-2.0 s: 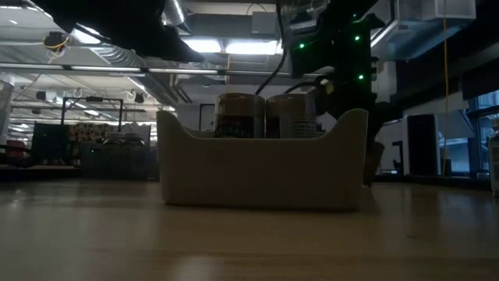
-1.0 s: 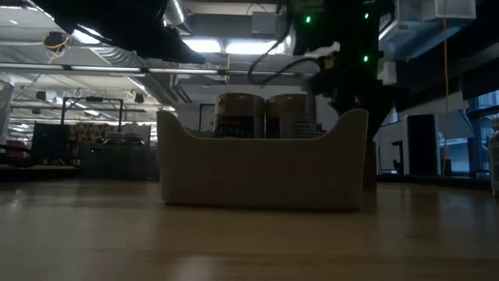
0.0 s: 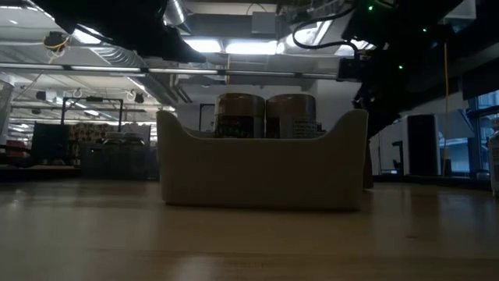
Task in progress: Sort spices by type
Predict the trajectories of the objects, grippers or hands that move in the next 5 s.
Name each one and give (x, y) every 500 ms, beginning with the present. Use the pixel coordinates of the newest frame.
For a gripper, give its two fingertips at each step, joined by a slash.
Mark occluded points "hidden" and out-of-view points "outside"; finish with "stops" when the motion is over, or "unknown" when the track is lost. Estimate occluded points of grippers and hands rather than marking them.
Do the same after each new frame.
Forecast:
red spice tin: (356, 164) (353, 165) (353, 165) (353, 165) (353, 165) (353, 165) (354, 165) (324, 129) (277, 69) (236, 51) (216, 55)
robot's left gripper: (205, 61)/(199, 60) (204, 61)/(199, 60) (204, 61)/(199, 60) (204, 61)/(199, 60) (204, 62)/(199, 60) (205, 60)/(200, 58) (205, 59)/(200, 58) (207, 54)/(203, 50) (211, 45)/(210, 34) (216, 32)/(217, 21) (222, 47)/(222, 38)
robot's right gripper: (353, 148)/(349, 144) (347, 128)/(344, 127) (344, 130)/(343, 127) (347, 134)/(342, 132) (347, 149)/(342, 152) (350, 165)/(348, 167) (345, 174)/(344, 174) (325, 139)/(325, 141) (273, 64)/(273, 74) (229, 55)/(231, 61) (208, 57)/(213, 63)

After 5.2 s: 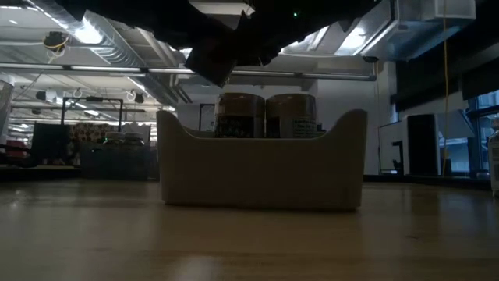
red spice tin: (213, 55) (211, 52) (143, 39) (75, 27) (6, 14) hidden (8, 27) (3, 82) (4, 96) (4, 111) (5, 125)
clear plastic bin: (3, 121) (3, 121) (3, 121) (3, 121) (3, 121) (3, 121) (3, 121) (12, 142) (16, 142) (19, 142) (23, 142)
robot's left gripper: (224, 42)/(224, 34) (221, 43)/(221, 38) (196, 10)/outside outside outside outside outside outside outside outside outside
robot's right gripper: (208, 58)/(213, 64) (207, 53)/(212, 61) (234, 35)/(236, 49) (241, 39)/(242, 53) (226, 32)/(231, 52) (208, 10)/(215, 36) (208, 13)/(216, 38) (207, 17)/(214, 42) stops

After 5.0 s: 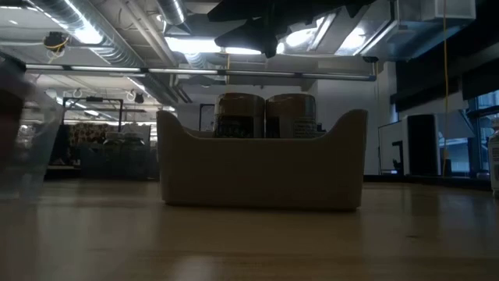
robot's left gripper: outside outside outside outside (95, 3)/outside outside outside outside outside stops
robot's right gripper: (207, 17)/(215, 42) (207, 17)/(215, 42) (207, 17)/(215, 42) (207, 17)/(215, 43) (197, 29)/(207, 56) (278, 7)/(291, 31) (386, 33)/(408, 43) (448, 75)/(469, 74) outside outside (491, 156)/outside

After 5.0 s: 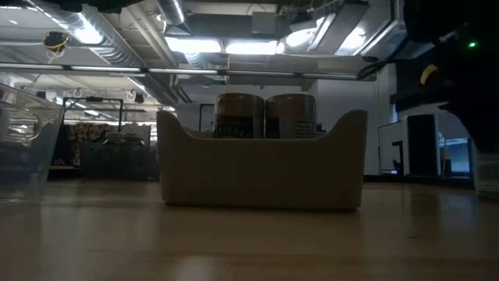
white-labelled spice jar: (490, 159) (483, 158) (469, 153) (367, 110) (279, 76) (246, 80) (216, 80) hidden hidden hidden hidden
robot's left gripper: outside outside outside outside outside (147, 44)/(137, 46) (148, 62)/(145, 66) (146, 56)/(145, 57) stops
robot's right gripper: (491, 156)/outside (474, 161)/outside (459, 155)/(477, 151) (346, 99)/(362, 106) (267, 66)/(280, 78) (238, 68)/(250, 78) (207, 71)/(220, 77) (214, 123)/(226, 126) (227, 143)/(239, 145) (222, 146)/(236, 147) (217, 148)/(231, 149)

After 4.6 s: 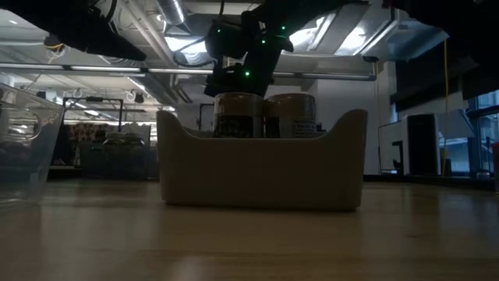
robot's left gripper: (145, 58)/(144, 59) (145, 58)/(144, 59) (149, 58)/(144, 56) (167, 73)/(166, 72) (205, 96)/(206, 92) (231, 124)/(239, 121) (225, 127)/(236, 128) (220, 115)/(233, 116) (223, 128)/(236, 128) (225, 140)/(235, 142) (223, 126)/(230, 128)
robot's right gripper: (221, 145)/(235, 146) (217, 148)/(231, 149) (235, 117)/(248, 117) (285, 114)/(296, 112) (286, 98)/(298, 102) (281, 94)/(293, 100) stops

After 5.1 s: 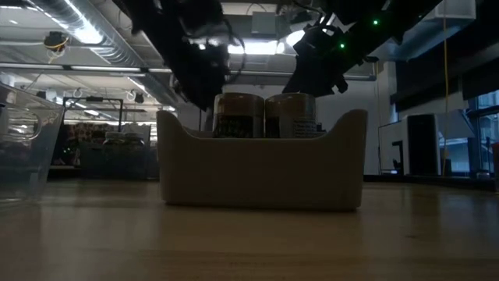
white-labelled spice jar: (217, 130) (178, 93) (160, 118) (157, 130) (154, 142) (150, 154) stops
robot's left gripper: (219, 116)/(226, 117) (178, 75)/(186, 77) (164, 94)/(171, 99) (160, 122)/(167, 126) (150, 137)/(158, 141) (148, 135)/(157, 141) (160, 90)/(169, 90) (180, 71)/(178, 61) (172, 103)/(161, 96) (164, 100)/(148, 90) (160, 99)/(143, 89)
robot's right gripper: (282, 95)/(295, 101) (282, 95)/(295, 100) (282, 95)/(295, 100) (282, 95)/(295, 100) (282, 94)/(294, 100) (282, 94)/(294, 100) (282, 94)/(294, 100) (281, 94)/(294, 100) (270, 66)/(281, 76) (322, 11)/(332, 27) (394, 69)/(412, 69)

